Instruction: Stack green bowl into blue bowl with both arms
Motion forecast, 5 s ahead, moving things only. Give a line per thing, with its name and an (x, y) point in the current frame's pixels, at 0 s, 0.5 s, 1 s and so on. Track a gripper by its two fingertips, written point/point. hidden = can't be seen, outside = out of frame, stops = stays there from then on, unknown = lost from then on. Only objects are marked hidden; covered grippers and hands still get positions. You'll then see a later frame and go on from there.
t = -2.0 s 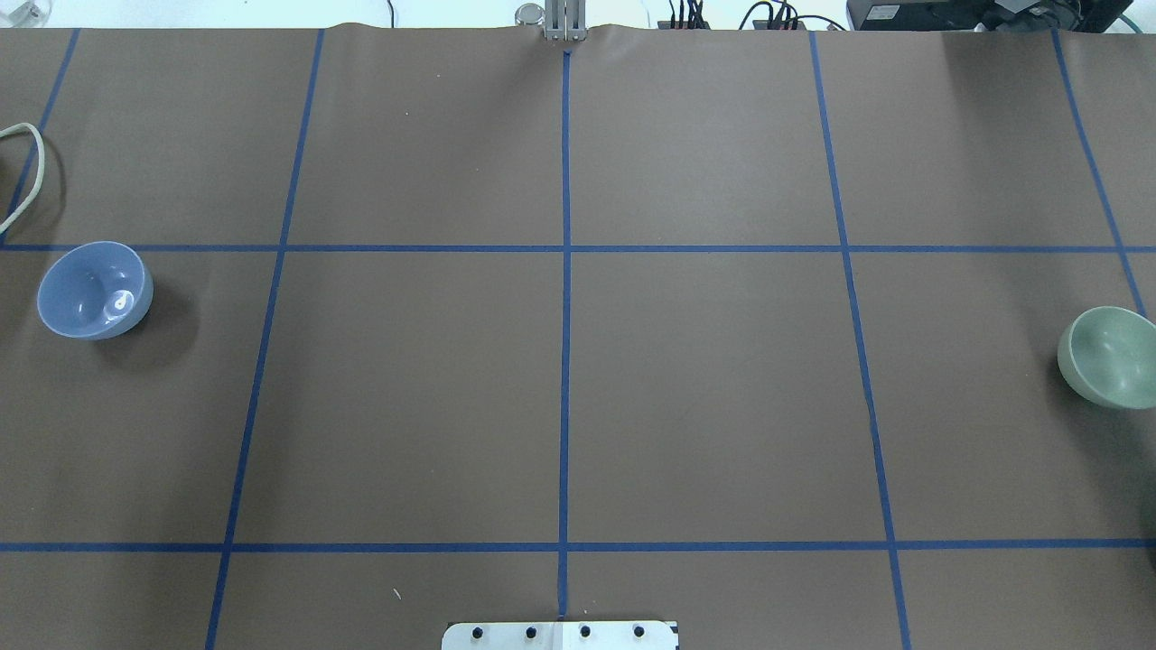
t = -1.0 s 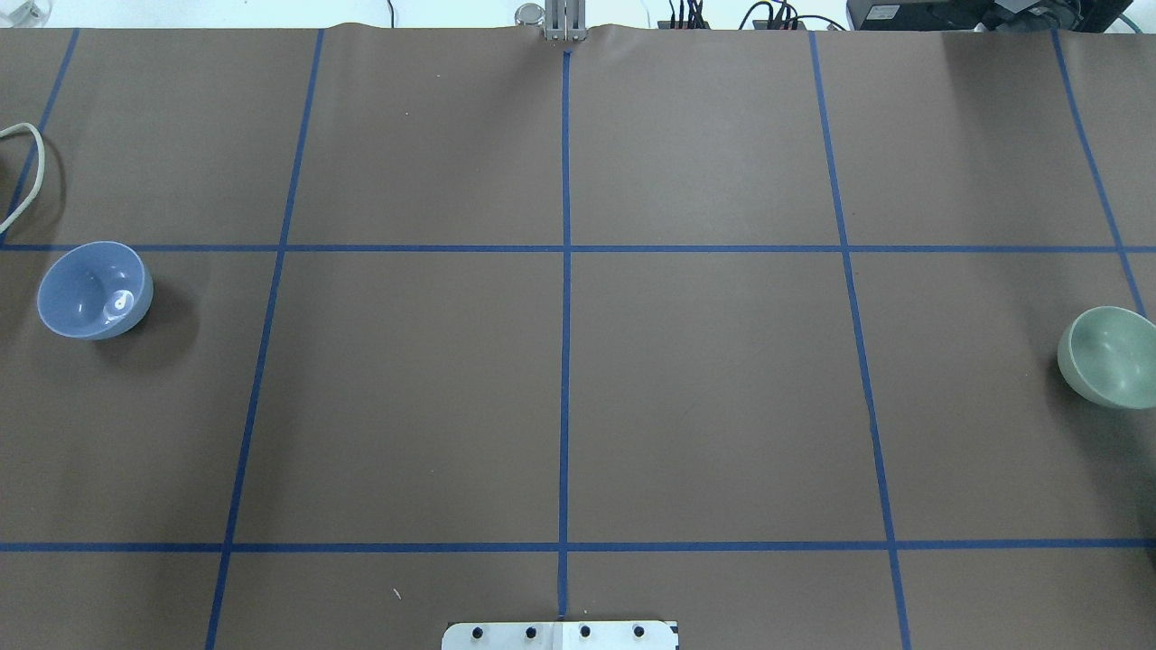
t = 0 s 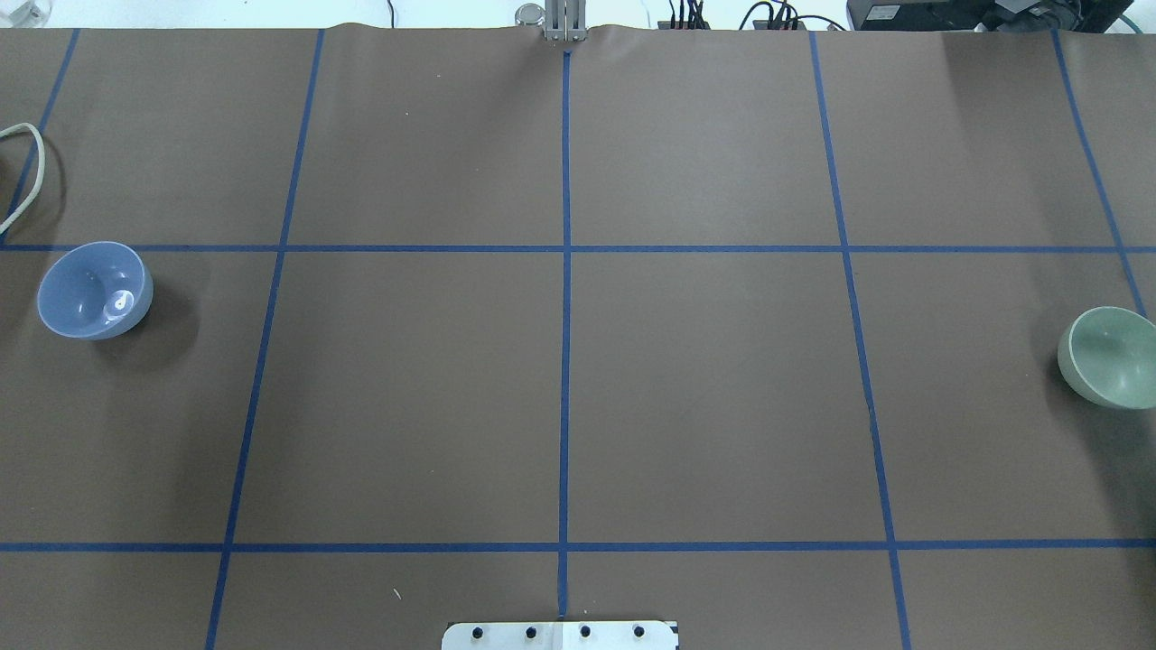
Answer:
blue bowl: (94, 291) (94, 291) (94, 291) (94, 291) (94, 291) (94, 291) (94, 291) (96, 292) (116, 274) (167, 237) (297, 221)
robot's left gripper: outside outside outside/(30, 271) (14, 251)/(66, 270) (34, 249)/(87, 269) (40, 250)/(90, 269) (55, 256)/(92, 270) (67, 261)/(88, 269) (81, 262)/(83, 263) (128, 224)/(130, 225) (242, 203)/(244, 203)

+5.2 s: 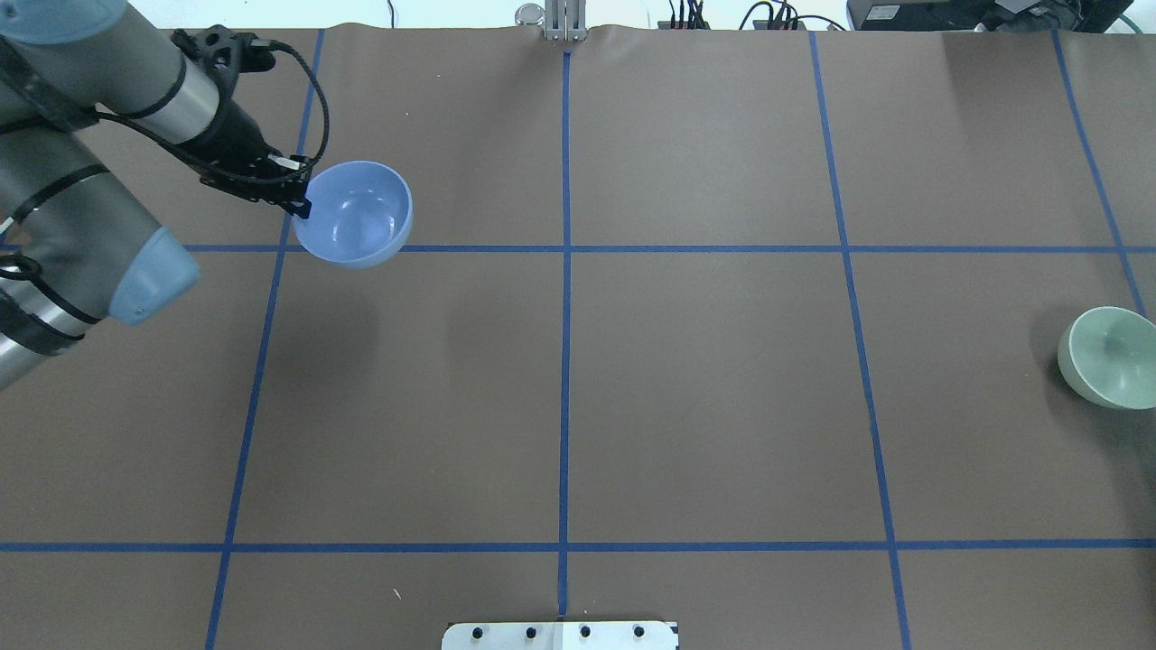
blue bowl: (352, 215) (447, 252) (503, 279) (529, 301) (548, 324) (560, 337) stops
green bowl: (1111, 358) (1111, 358) (1111, 358) (1111, 358) (1111, 358) (1111, 358) (1111, 358) (1108, 354) (1102, 348) (1081, 329) (1018, 276)
robot's left gripper: (303, 212)/(306, 212) (399, 251)/(402, 251) (455, 284)/(458, 283) (477, 302)/(480, 302) (499, 330)/(501, 330) (511, 340)/(514, 339) (504, 341)/(519, 340) (482, 336)/(539, 334) (442, 323)/(510, 320) (326, 275)/(394, 282) (179, 241)/(243, 260)
robot's right gripper: outside outside outside (1153, 354)/outside (1151, 356)/outside (1149, 354)/outside (1147, 353)/outside (1146, 352)/outside (1148, 350)/outside (1133, 337)/(1136, 337) (1082, 280)/(1085, 281)

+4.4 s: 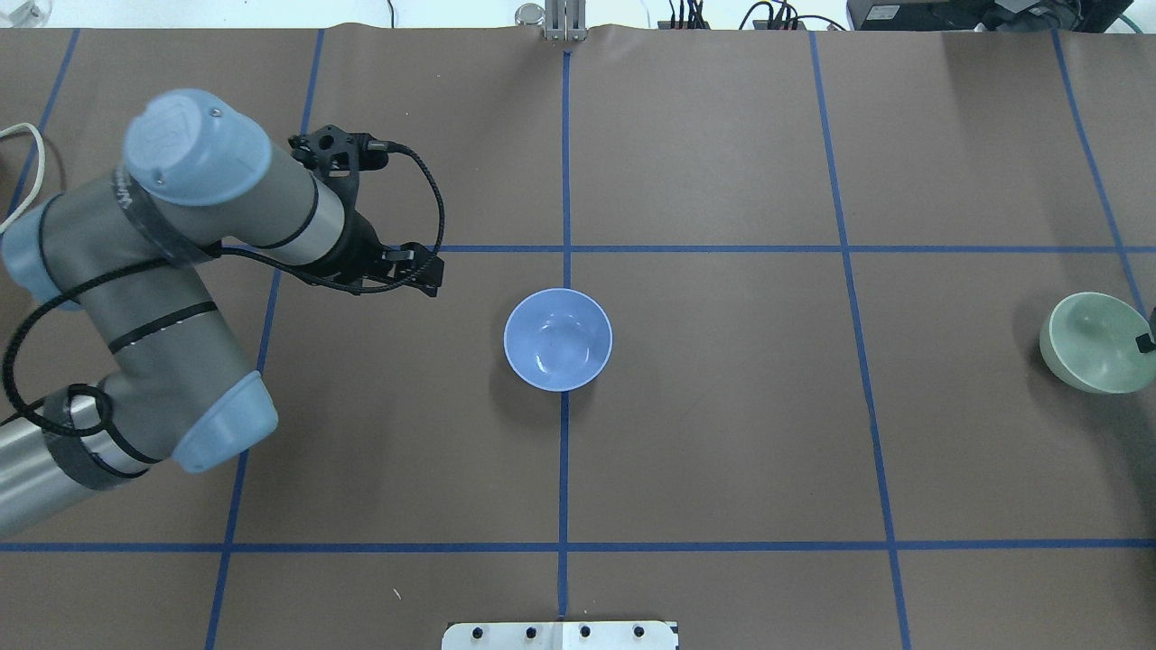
green bowl: (1098, 343) (1035, 290) (972, 237) (858, 224) (765, 257) (685, 292) (634, 317) (598, 323) (575, 317) (570, 316) (566, 322)
robot's left gripper: (363, 287)/(432, 290) (217, 248)/(282, 265) (105, 229)/(164, 251) outside/(51, 225) outside outside outside outside outside stops
robot's right gripper: (1141, 344)/(1144, 344) (1096, 298)/(1099, 299) (1028, 244)/(1031, 244) (906, 236)/(909, 237) (809, 269)/(812, 270) (735, 306)/(738, 307) (685, 329)/(688, 329) (652, 335)/(655, 336) (625, 325)/(628, 326) (620, 327)/(623, 327) (606, 335)/(609, 336)

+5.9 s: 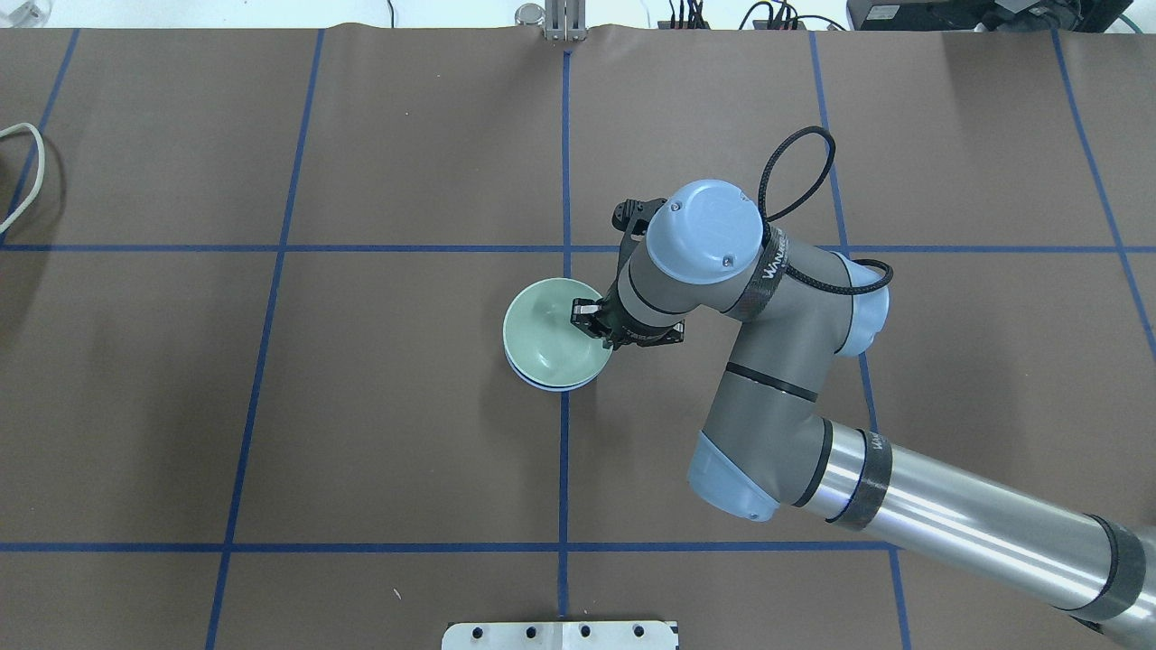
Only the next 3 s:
robot's right gripper: (609, 341)/(612, 342) (605, 342)/(611, 343) (586, 327)/(636, 335) (623, 224)/(692, 240) (782, 141)/(850, 146) (942, 123)/(1008, 121) (1077, 148)/(1144, 141)

